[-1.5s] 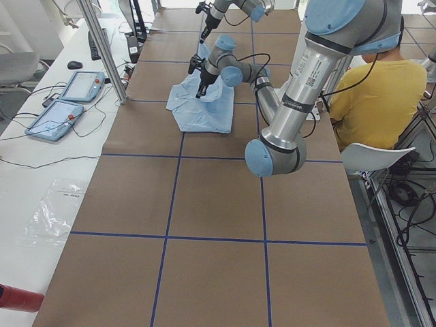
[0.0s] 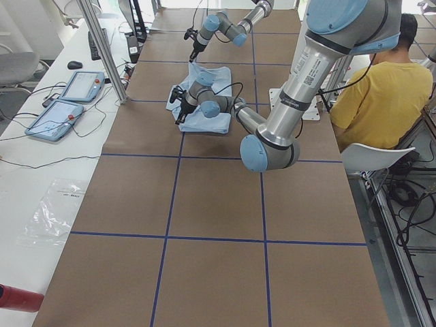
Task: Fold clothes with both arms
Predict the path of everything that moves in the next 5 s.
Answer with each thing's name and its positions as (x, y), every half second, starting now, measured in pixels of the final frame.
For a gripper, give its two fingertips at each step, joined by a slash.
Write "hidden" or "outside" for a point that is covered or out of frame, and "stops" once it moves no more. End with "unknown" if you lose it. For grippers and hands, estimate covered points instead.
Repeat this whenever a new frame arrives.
light blue shirt: (202, 102) (202, 102) (202, 102) (202, 102) (202, 102) (201, 102) (201, 102) (195, 114) (186, 121) (176, 125) (175, 126)
robot's left gripper: (177, 124)/(177, 124) (171, 124)/(171, 124) (174, 127)/(178, 119) (198, 131)/(203, 118) (217, 133)/(221, 120) (221, 130)/(223, 123) (220, 126)/(220, 126) (181, 142)/(182, 142) (142, 141)/(142, 140) (127, 142)/(131, 139) (128, 144)/(140, 135)
robot's right gripper: (191, 62)/(191, 62) (192, 63)/(192, 63) (190, 63)/(193, 59) (190, 60)/(194, 52) (190, 60)/(194, 52) (190, 60)/(194, 52) (190, 60)/(195, 52) (192, 61)/(196, 54) (193, 63)/(198, 56) (190, 67)/(195, 60) (181, 82)/(190, 77)

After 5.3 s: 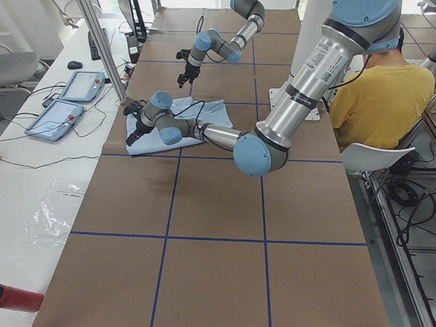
light blue shirt: (175, 126) (175, 126) (176, 126) (176, 125) (186, 116) (196, 107) stops
robot's right gripper: (181, 88)/(190, 84) (184, 97)/(192, 93) (186, 100)/(194, 97) (190, 100)/(190, 99) (197, 92)/(197, 92) (208, 83)/(208, 83) (204, 81)/(207, 77) (214, 93)/(216, 83) (221, 102)/(220, 91) (224, 102)/(222, 94) (226, 102)/(224, 96)

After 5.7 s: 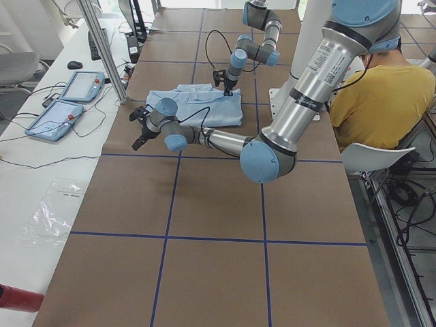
robot's left gripper: (135, 149)/(147, 139) (136, 150)/(148, 140) (137, 151)/(149, 140) (137, 151)/(149, 141) (137, 152)/(149, 141) (138, 152)/(149, 142) (138, 152)/(149, 141) (151, 141)/(161, 129) (194, 121)/(200, 107) (226, 116)/(229, 102) (233, 122)/(234, 110)
robot's right gripper: (225, 95)/(225, 95) (225, 81)/(225, 81) (222, 81)/(222, 74) (209, 86)/(210, 75) (206, 92)/(206, 81) (206, 93)/(206, 81) (198, 77)/(197, 65) (196, 59)/(196, 48) (199, 58)/(201, 51) (204, 61)/(208, 57) (205, 62)/(209, 58)

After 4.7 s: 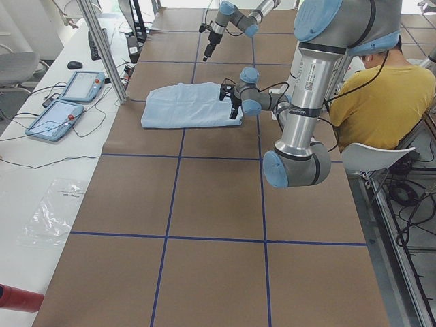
robot's left gripper: (231, 118)/(233, 105) (233, 124)/(234, 113) (233, 126)/(234, 115) (235, 127)/(236, 118) (236, 124)/(236, 122) (236, 121)/(236, 121) stops
robot's right gripper: (204, 62)/(208, 58) (205, 62)/(209, 58) (206, 63)/(209, 59) (206, 63)/(210, 59) (206, 64)/(210, 60) (213, 68)/(218, 65) (227, 81)/(233, 78) (235, 91)/(242, 89) (235, 97)/(242, 94) stops

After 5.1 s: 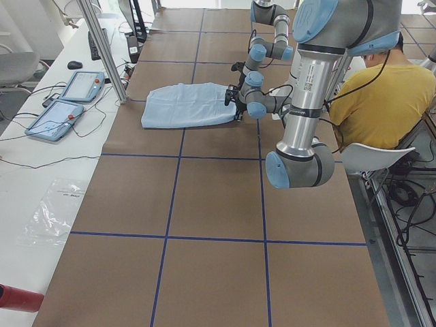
light blue shirt: (191, 106) (191, 106) (199, 105) (208, 104) (215, 105) (219, 108) (216, 111) (213, 113) (211, 114) stops
robot's left gripper: (235, 119)/(235, 119) (235, 119)/(236, 119) (236, 115)/(236, 115) (244, 98)/(244, 97) (257, 78)/(257, 78) (245, 86)/(245, 86) (224, 99)/(224, 99) (205, 114)/(205, 114) (198, 123)/(198, 123) (196, 123)/(196, 123) (190, 122)/(192, 115)
robot's right gripper: (234, 100)/(241, 97) (236, 99)/(237, 98) (235, 96)/(235, 96) (243, 79)/(243, 79) (251, 64)/(251, 64) (238, 71)/(238, 71) (222, 82)/(222, 82) (210, 91)/(211, 91) (201, 95)/(201, 95) (197, 95)/(197, 95) (189, 95)/(194, 91)

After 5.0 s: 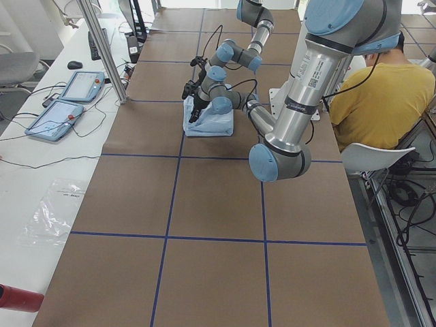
robot's left gripper: (190, 122)/(192, 115) (192, 125)/(197, 114) (194, 131)/(198, 120) (181, 134)/(185, 124) (163, 137)/(169, 127) (163, 132)/(172, 120) stops
robot's right gripper: (189, 95)/(194, 92) (187, 92)/(194, 87) (187, 91)/(194, 85) (187, 91)/(194, 85) (187, 91)/(194, 85) (199, 86)/(206, 80) (223, 90)/(227, 83) (223, 97)/(226, 90) stops

